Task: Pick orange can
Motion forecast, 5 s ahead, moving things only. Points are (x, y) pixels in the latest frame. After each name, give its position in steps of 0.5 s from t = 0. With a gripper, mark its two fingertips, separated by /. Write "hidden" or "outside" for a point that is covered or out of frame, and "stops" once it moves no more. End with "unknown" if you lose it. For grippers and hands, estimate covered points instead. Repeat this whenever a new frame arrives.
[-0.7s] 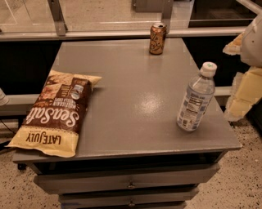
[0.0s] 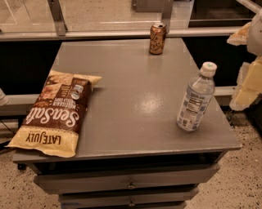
robot gripper: (234, 107)/(228, 41) (228, 89)/(224, 26) (222, 70)/(220, 11) (206, 63)/(215, 15) (191, 56)/(211, 20) (178, 52)/(206, 23) (175, 51)/(203, 23) (171, 48)/(199, 23) (164, 45)/(192, 24) (158, 43)/(186, 24) (155, 42)/(180, 25)

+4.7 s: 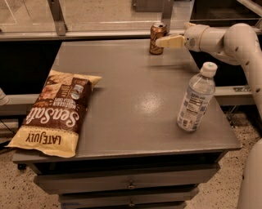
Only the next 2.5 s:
orange can: (158, 39) (158, 39) (158, 39) (159, 37) (164, 33) (169, 28)
robot gripper: (157, 43)/(185, 25) (153, 42)/(178, 25) (150, 41)/(171, 26) (149, 39)/(167, 25) (155, 34)/(170, 22) (161, 29)/(173, 19)

